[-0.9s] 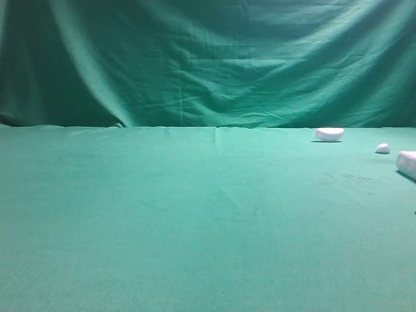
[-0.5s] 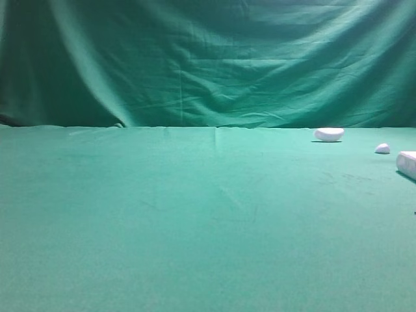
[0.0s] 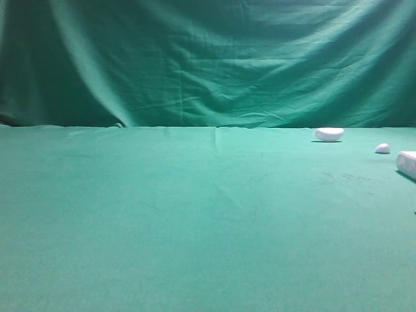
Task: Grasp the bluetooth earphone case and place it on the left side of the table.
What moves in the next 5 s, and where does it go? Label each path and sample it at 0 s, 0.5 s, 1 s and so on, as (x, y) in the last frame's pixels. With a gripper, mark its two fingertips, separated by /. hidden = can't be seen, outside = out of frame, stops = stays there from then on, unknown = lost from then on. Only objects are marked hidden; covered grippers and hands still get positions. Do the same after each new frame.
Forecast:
white earphone case: (410, 165) (410, 165) (410, 165) (410, 165) (410, 165) (409, 161) (406, 141) (310, 93) (143, 89) (48, 143) (42, 160)
black two-finger gripper: outside outside outside outside outside (398, 156)/(415, 154) (387, 143)/(415, 141) (289, 97)/(324, 96) (121, 94)/(162, 93) (19, 149)/(74, 144) (5, 162)/(77, 154)

